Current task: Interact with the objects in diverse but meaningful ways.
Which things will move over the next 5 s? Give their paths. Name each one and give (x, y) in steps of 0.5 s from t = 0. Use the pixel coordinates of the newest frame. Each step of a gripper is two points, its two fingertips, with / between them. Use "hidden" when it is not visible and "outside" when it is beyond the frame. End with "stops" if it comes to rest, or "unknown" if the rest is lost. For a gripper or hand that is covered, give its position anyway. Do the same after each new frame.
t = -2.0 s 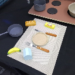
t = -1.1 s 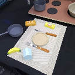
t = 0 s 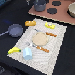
gray pot with spout: (40, 5) (40, 5) (40, 5) (40, 5) (40, 5) (40, 5) (39, 6) (39, 6) (40, 3) (42, 1) (45, 3)
gripper: (29, 3)/(37, 1) (29, 2)/(37, 1) (29, 3)/(37, 2) (29, 4)/(37, 3) (29, 4)/(37, 4) (30, 4)/(36, 4) (32, 4)/(33, 4) (33, 4)/(33, 4) outside outside (39, 0)/(40, 0)

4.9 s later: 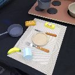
gray pot with spout: (44, 3) (48, 5) (53, 7) (53, 8) (54, 8) (54, 7) stops
gripper: outside (43, 2)/(43, 2) (47, 4)/(47, 4) (48, 6)/(49, 6) (48, 5)/(49, 5) (48, 4)/(48, 4) (49, 4)/(49, 4) (47, 5)/(50, 5) (45, 1)/outside outside outside

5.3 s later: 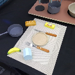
gripper: (41, 1)/(51, 0) (37, 9)/(46, 8) (34, 17)/(42, 14) (31, 21)/(38, 17) (27, 21)/(34, 17) (22, 20)/(28, 15) (20, 22)/(24, 16) (18, 25)/(22, 18) (19, 25)/(22, 19) (19, 26)/(22, 19) (19, 26)/(21, 20)

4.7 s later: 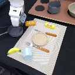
gripper: (19, 26)/(21, 19) (18, 26)/(21, 20) (18, 24)/(21, 18) (17, 25)/(20, 18) (14, 29)/(16, 22) (11, 34)/(13, 26) (12, 35)/(14, 27) (12, 37)/(14, 29) (13, 39)/(15, 31) (13, 39)/(14, 31) (13, 38)/(14, 33)

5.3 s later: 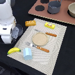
gray long-handled pan: (15, 31) (16, 30) (17, 28) (18, 27) (20, 24) (24, 20) (28, 14) (31, 9) (33, 7) (35, 5) (38, 3)
gripper: (13, 37)/(13, 35) (13, 36)/(13, 36) (14, 36)/(14, 35) (16, 31)/(16, 31) (19, 29)/(19, 29) (24, 25)/(24, 25) (29, 17)/(29, 17) (32, 12)/(32, 11) (34, 9)/(34, 9) (36, 6)/(36, 6) (39, 5)/(39, 5)

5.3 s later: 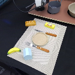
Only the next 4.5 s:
gray long-handled pan: (40, 2) (39, 3) (38, 4) (38, 4) (39, 4) (39, 5) (40, 5) (40, 5) stops
gripper: (40, 5)/(40, 5) (39, 7)/(39, 6) (38, 7)/(38, 7) (38, 7)/(38, 7) (39, 8)/(39, 8) (39, 8)/(39, 8) (39, 9)/(39, 8) (39, 9)/(39, 8) (37, 11)/(39, 8) (38, 6)/(40, 1)

